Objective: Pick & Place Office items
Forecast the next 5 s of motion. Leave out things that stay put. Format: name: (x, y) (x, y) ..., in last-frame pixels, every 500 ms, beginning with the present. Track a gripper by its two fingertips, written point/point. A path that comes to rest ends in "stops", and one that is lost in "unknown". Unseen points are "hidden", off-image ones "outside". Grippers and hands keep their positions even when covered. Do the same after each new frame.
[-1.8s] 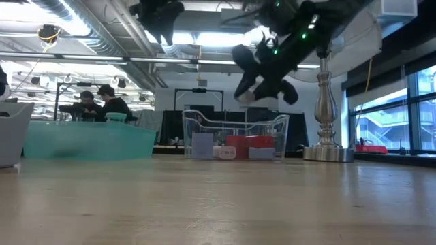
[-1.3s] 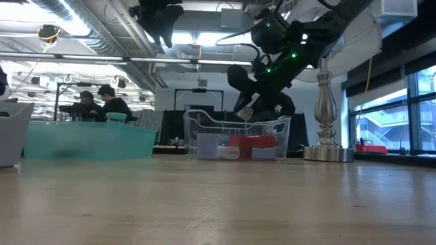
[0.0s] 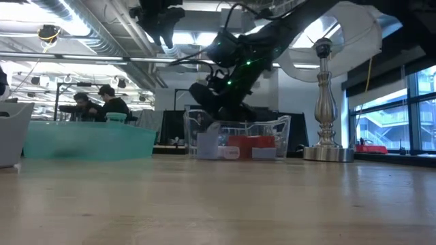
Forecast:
robot's left gripper: (160, 46)/(170, 49) (160, 46)/(169, 49) (160, 46)/(169, 49) (167, 47)/(180, 43) (186, 30)/(204, 20) (222, 36)/(244, 19) (221, 37)/(243, 16) stops
robot's right gripper: (204, 129)/(212, 131) (201, 132)/(210, 134) (203, 105)/(217, 112) (262, 53)/(268, 61) (340, 13)/(330, 28) outside/(379, 12) outside outside outside outside outside

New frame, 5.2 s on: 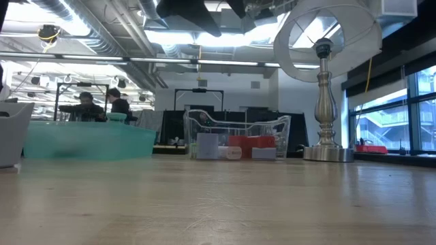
hourglass with red sand: hidden hidden hidden hidden hidden hidden hidden hidden hidden (428, 88) (298, 105)
robot's left gripper: (220, 35)/(242, 17) (219, 36)/(243, 18) (219, 36)/(243, 18) (219, 36)/(243, 18) (219, 36)/(242, 18) (219, 36)/(242, 19) (219, 36)/(242, 19) (219, 36)/(242, 19) (219, 36)/(242, 19) (218, 32)/(241, 14) (183, 11)/outside
robot's right gripper: outside outside outside outside outside outside outside outside outside outside (263, 70)/(261, 87)

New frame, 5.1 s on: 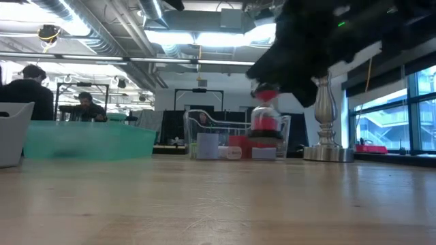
hourglass with red sand: (266, 109) (232, 113) (193, 125) (186, 131) (181, 135) stops
robot's left gripper: (182, 10)/outside (183, 13)/(197, 10) (178, 33)/(192, 33) (176, 41)/(186, 44) (174, 45)/(183, 49) (174, 45)/(183, 48) (175, 47)/(185, 49) (177, 48)/(186, 49) stops
robot's right gripper: (249, 77)/(252, 93) (219, 89)/(226, 100) (180, 102)/(184, 109) (163, 109)/(169, 113) (168, 117)/(175, 122) (165, 115)/(174, 122) (173, 91)/(185, 107) (228, 54)/(231, 65) (278, 12)/(275, 22) outside/(319, 13) (353, 18)/(335, 43)

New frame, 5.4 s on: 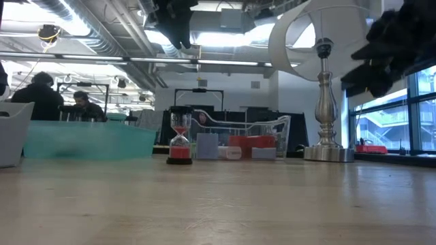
hourglass with red sand: (180, 135) (180, 135) (180, 135) (180, 135) (180, 135) (180, 135) (180, 135) (180, 135) (180, 135) (180, 135) (165, 119)
robot's left gripper: (179, 49)/(188, 48) (179, 49)/(188, 48) (186, 50)/(193, 44) (207, 30)/(209, 18) (203, 40)/(206, 33) (196, 70)/(201, 58) (177, 92)/(180, 82) (178, 94)/(180, 84) (179, 109)/(183, 105) (183, 122)/(193, 115) (187, 116)/(193, 111)
robot's right gripper: (351, 57)/(341, 78) (348, 93)/(349, 111) (346, 98)/(349, 114) stops

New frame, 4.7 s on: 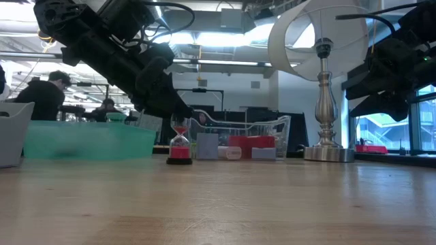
hourglass with red sand: (180, 135) (155, 109) (130, 82) (118, 91) (110, 108) (104, 122) (105, 124) (106, 126) (102, 126) (101, 128) (102, 132)
robot's left gripper: (184, 121)/(192, 116) (187, 88)/(195, 80) (135, 62)/(143, 53) (110, 80)/(117, 76) (106, 96)/(114, 93) (107, 109)/(114, 107) (108, 114)/(115, 112) (108, 115)/(115, 113) (108, 108)/(114, 109) (107, 110)/(112, 109) (105, 114)/(111, 113)

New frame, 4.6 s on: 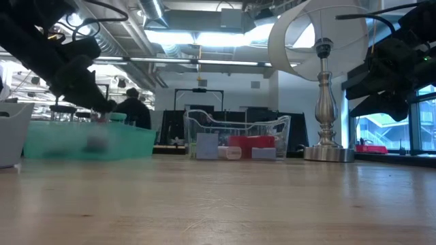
robot's left gripper: (106, 112)/(112, 110) (105, 114)/(112, 112) (126, 47)/(132, 44) (131, 11)/(129, 1) (120, 13)/outside (115, 40)/(116, 18) (116, 63)/(118, 45) (116, 70)/(119, 55) stops
robot's right gripper: (346, 98)/(349, 114) (346, 98)/(349, 114) (346, 98)/(349, 114) (346, 98)/(349, 114) (346, 98)/(349, 114) (346, 98)/(349, 114) (346, 98)/(349, 114) (346, 98)/(349, 114) (346, 98)/(349, 113) (345, 82)/(345, 98) (342, 31)/(337, 42)

